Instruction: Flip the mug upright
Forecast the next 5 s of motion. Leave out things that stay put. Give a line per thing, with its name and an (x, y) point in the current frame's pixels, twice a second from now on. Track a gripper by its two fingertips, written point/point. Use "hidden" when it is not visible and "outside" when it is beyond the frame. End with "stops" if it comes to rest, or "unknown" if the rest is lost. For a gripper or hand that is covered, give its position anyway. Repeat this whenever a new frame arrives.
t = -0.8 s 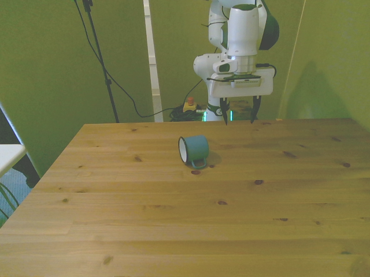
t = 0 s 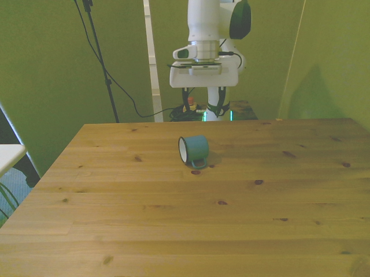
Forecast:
teal enamel mug: (194, 151) (194, 151) (194, 151) (194, 151) (194, 151) (194, 151) (194, 151) (194, 151) (197, 150) (201, 148) (202, 146)
gripper: (192, 116)/(217, 116) (176, 123)/(201, 122) (169, 134)/(194, 128) (174, 140)/(196, 129) (172, 145)/(191, 129) (185, 150)/(200, 130) (193, 147)/(205, 125) (198, 145)/(208, 124) (200, 143)/(208, 126) (200, 139)/(205, 129) (202, 134)/(203, 134)

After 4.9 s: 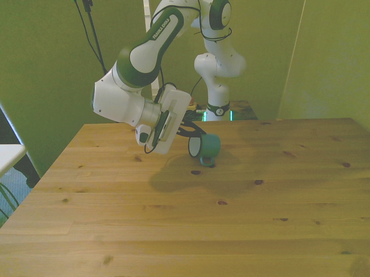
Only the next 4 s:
teal enamel mug: (205, 147) (191, 142) (177, 137) (155, 144) (148, 156) (152, 164) (153, 167) stops
gripper: (202, 136)/(203, 133) (202, 116)/(202, 116) (186, 113)/(186, 113) (166, 136)/(166, 136) (160, 147)/(160, 147) (163, 156)/(163, 156) (166, 161)/(166, 161) (168, 163)/(168, 163) (161, 157)/(171, 158)

